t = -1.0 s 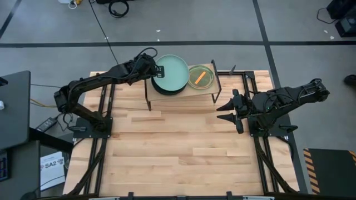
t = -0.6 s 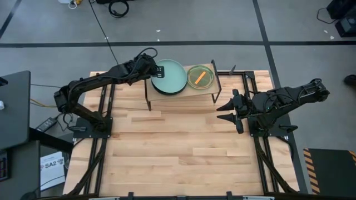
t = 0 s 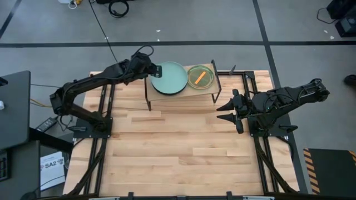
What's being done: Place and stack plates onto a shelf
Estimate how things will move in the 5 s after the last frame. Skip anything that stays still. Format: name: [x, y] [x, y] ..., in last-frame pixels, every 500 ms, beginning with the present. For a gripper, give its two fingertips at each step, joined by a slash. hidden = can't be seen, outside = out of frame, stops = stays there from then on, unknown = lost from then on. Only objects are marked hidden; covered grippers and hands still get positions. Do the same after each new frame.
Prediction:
robot's left gripper: [151, 67]/[156, 67] [153, 71]/[157, 75] [150, 92]/[152, 100] [144, 107]/[145, 114] [142, 110]/[142, 116] [137, 109]/[138, 115] [136, 109]/[137, 115] [136, 108]/[137, 114] stops
robot's right gripper: [217, 117]/[217, 111] [217, 117]/[217, 110] [218, 116]/[217, 110] [221, 114]/[221, 108] [222, 114]/[221, 108] [222, 114]/[221, 108] [222, 114]/[221, 108] [222, 114]/[221, 108] [221, 114]/[221, 108] [225, 119]/[223, 113] [229, 115]/[228, 109]

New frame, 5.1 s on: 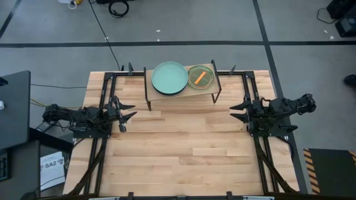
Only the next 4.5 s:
robot's right gripper: [230, 114]/[229, 108] [231, 110]/[230, 104] [227, 107]/[228, 102] [223, 106]/[225, 101] [223, 99]/[226, 94] stops

